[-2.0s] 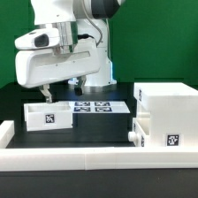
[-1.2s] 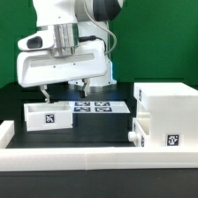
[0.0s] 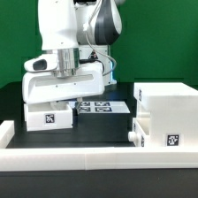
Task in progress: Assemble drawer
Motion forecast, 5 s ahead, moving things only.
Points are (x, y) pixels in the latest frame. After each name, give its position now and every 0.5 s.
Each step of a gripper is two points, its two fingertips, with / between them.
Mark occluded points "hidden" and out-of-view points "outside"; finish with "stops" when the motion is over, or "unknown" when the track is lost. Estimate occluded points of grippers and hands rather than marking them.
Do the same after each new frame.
white drawer tray with knob: (49, 116) (49, 117) (60, 115) (80, 110) (84, 112) (91, 113) (98, 114) (104, 114) (109, 115) (112, 115) (117, 116)
gripper: (59, 118)/(73, 116) (66, 117)/(67, 116) (78, 114)/(80, 114) (96, 109)/(98, 108) (91, 112)/(92, 111) (89, 112)/(89, 112) (89, 112)/(89, 111) (90, 114)/(90, 113) (93, 114)/(93, 113) (98, 112)/(98, 111) (98, 112)/(98, 112)

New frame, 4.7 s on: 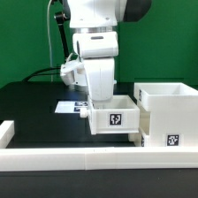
white drawer tray with knob: (113, 114) (119, 117) (123, 118) (125, 117) (129, 117) (128, 118) (128, 118) (128, 118) (128, 118) (130, 117) (131, 117)
gripper: (98, 112)/(97, 112) (102, 113)/(102, 113) (106, 115)/(105, 115) (108, 115)/(108, 115) (114, 115)/(113, 115) (113, 117)/(112, 113) (116, 112)/(112, 103) (94, 95)/(92, 86) (90, 113)/(87, 102) (95, 127)/(94, 113) (103, 127)/(101, 113)

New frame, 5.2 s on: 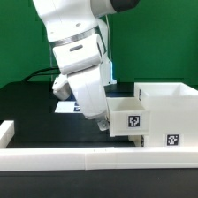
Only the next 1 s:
white drawer tray with knob: (131, 117) (141, 117) (156, 117)
gripper: (104, 127)/(101, 113) (113, 127)/(108, 114) (126, 127)/(120, 114)

